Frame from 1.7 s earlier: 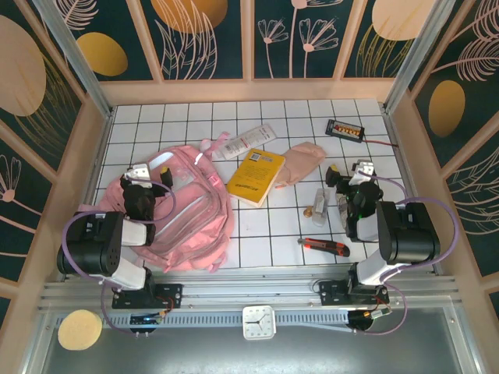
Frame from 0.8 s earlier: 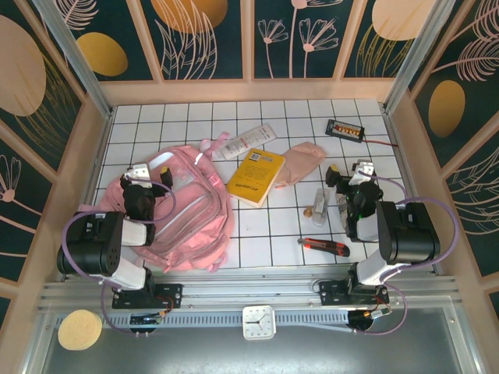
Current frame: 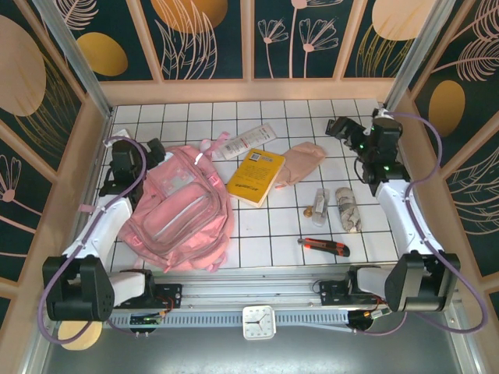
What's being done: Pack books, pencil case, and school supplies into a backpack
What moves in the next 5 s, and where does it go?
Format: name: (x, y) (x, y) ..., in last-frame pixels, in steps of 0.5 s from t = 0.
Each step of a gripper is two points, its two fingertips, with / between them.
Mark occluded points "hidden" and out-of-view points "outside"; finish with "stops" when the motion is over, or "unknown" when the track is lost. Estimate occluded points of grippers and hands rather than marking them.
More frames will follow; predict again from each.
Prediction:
pink backpack: (171, 208) (171, 208) (171, 208) (170, 208) (175, 199) (181, 190) stops
robot's left gripper: (131, 156)/(155, 143) (175, 182)/(203, 181) (171, 190)/(200, 189) (168, 182)/(197, 179) (178, 184)/(206, 185) (188, 188)/(214, 193) (202, 193)/(227, 199) (206, 194)/(226, 202) (210, 197)/(226, 204) (212, 197)/(212, 197) (202, 181)/(202, 182)
robot's right gripper: (339, 121)/(363, 132) (246, 159)/(267, 163) (212, 203)/(231, 203) (211, 222)/(226, 222) (224, 202)/(225, 202) (236, 181)/(236, 181) (254, 156)/(264, 161) (257, 152)/(267, 156) (258, 150)/(267, 155) (258, 146)/(267, 151) (253, 132)/(261, 126)

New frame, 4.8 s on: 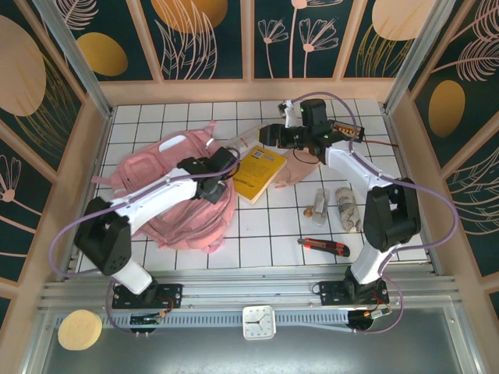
pink backpack: (176, 189) (178, 192) (179, 194) (180, 195) (181, 195) (181, 195) (181, 195) (181, 192) (181, 178) (182, 169) (191, 162)
yellow book: (258, 175) (257, 175) (256, 175) (256, 174) (256, 174) (256, 174) (256, 174) (256, 173) (256, 172) (257, 167) (265, 159)
robot's left gripper: (208, 188)/(208, 188) (201, 184)/(202, 184) (197, 182)/(197, 182) (198, 182)/(199, 183) (193, 173)/(212, 188) (172, 191)/(201, 184) (154, 222)/(178, 204) (167, 206)/(193, 198) (204, 196)/(227, 201) (222, 190)/(234, 194) (242, 164)/(242, 164)
robot's right gripper: (257, 136)/(265, 135) (250, 138)/(254, 129) (235, 166)/(235, 155) (235, 169)/(238, 159) (236, 154)/(243, 147) (218, 189)/(228, 189) (222, 199)/(234, 202) (225, 199)/(233, 201) (228, 156)/(234, 160) (257, 154)/(268, 159) (228, 200)/(241, 196)

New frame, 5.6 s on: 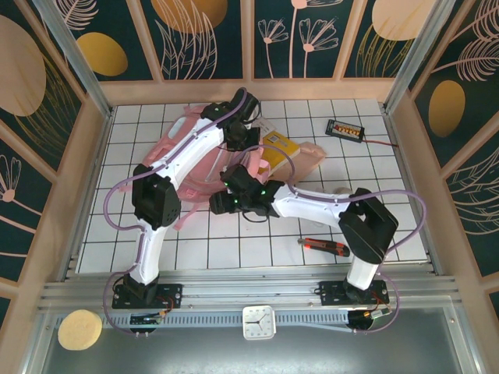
pink backpack: (200, 157) (203, 156) (204, 155) (207, 153) (209, 151) (211, 149) (213, 151) (216, 153) (214, 150) (211, 145) (213, 140)
robot's left gripper: (254, 147)/(254, 147) (255, 146)/(256, 146) (258, 142)/(259, 142) (256, 145)/(257, 145) (252, 146)/(252, 146) (262, 139)/(262, 138) (254, 144)/(271, 141) (200, 186)/(222, 183) (190, 210)/(211, 205) (200, 210)/(216, 207) (208, 180)/(219, 177)
robot's right gripper: (212, 203)/(227, 199) (221, 199)/(229, 197) (226, 202)/(226, 202) (201, 202)/(201, 202) (188, 199)/(189, 199) (191, 231)/(205, 224) (236, 191)/(255, 190) (251, 172)/(272, 179) (254, 169)/(269, 172) (260, 152)/(260, 152) (258, 132)/(258, 133)

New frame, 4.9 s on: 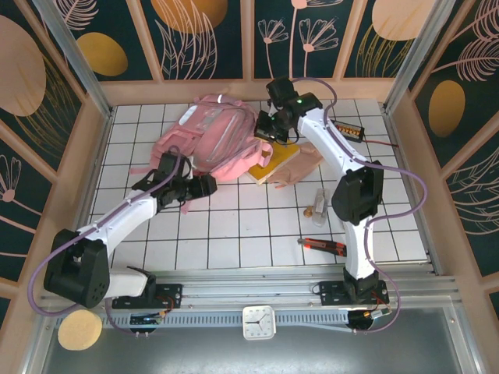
pink backpack: (212, 140) (218, 139) (219, 138) (222, 136) (212, 140) (199, 149) (184, 161) (178, 165) (178, 164) (182, 166) (188, 170)
robot's left gripper: (204, 189)/(217, 185) (212, 175)/(221, 172) (213, 172)/(214, 172) (190, 177)/(191, 177) (173, 181)/(181, 180) (143, 157)/(168, 152) (190, 167)/(210, 173) (197, 175)/(213, 181) (202, 177)/(211, 181) (208, 165)/(209, 165) (206, 156)/(206, 156)
robot's right gripper: (257, 135)/(257, 135) (257, 129)/(257, 130) (257, 128)/(257, 128) (260, 122)/(261, 123) (254, 127)/(255, 127) (214, 169)/(219, 171) (246, 151)/(264, 161) (252, 142)/(269, 151) (254, 140)/(269, 149) (250, 140)/(264, 147) (235, 135)/(246, 141)

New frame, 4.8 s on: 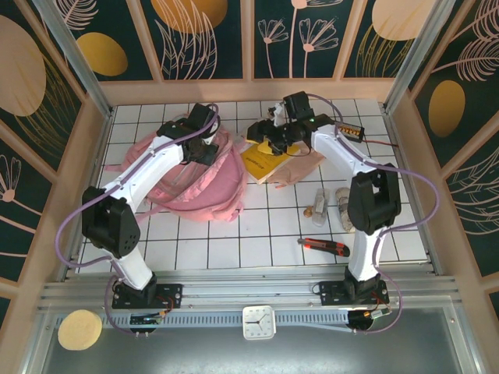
robot's left gripper: (205, 155)/(206, 155) (206, 156)/(206, 156) (206, 157)/(206, 157) (186, 142)/(216, 149) (187, 167)/(215, 175) (199, 162)/(200, 163) (187, 152)/(188, 152) (197, 142)/(198, 143) (185, 148)/(186, 148) (179, 154)/(180, 154) (180, 156)/(181, 156)
robot's right gripper: (245, 139)/(257, 146) (220, 138)/(231, 144) (222, 152)/(229, 156) (220, 141)/(220, 142) (215, 128)/(215, 129) (238, 130)/(246, 139) (280, 140)/(288, 148) (255, 175)/(265, 186) (257, 171)/(265, 183) (258, 171)/(264, 179) (262, 172)/(262, 172)

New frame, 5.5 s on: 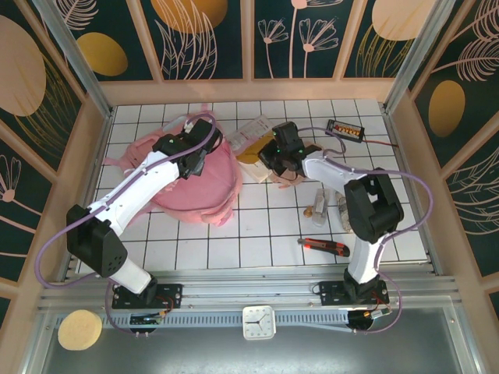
yellow book: (263, 156) (270, 159) (276, 163) (278, 165) (278, 165) (278, 165) (278, 165) (278, 163) (277, 162) (277, 157) (282, 148)
peach fabric pencil case: (299, 164) (305, 166) stops
robot's left gripper: (182, 159)/(183, 159) (186, 165)/(188, 166) (212, 147)/(239, 146) (222, 162)/(241, 151) (250, 152)/(267, 143) (253, 161)/(270, 156) (258, 165)/(270, 162) (260, 166)/(270, 162) (260, 166)/(269, 162) (258, 165)/(272, 161) (240, 137)/(259, 128)
robot's right gripper: (260, 157)/(260, 157) (267, 154)/(267, 154) (271, 140)/(271, 141) (273, 118)/(277, 122) (279, 179)/(290, 187) (290, 158)/(300, 165) (291, 163)/(302, 170) (288, 160)/(297, 165) (285, 159)/(291, 163) (289, 162)/(289, 162) (296, 145)/(296, 145)

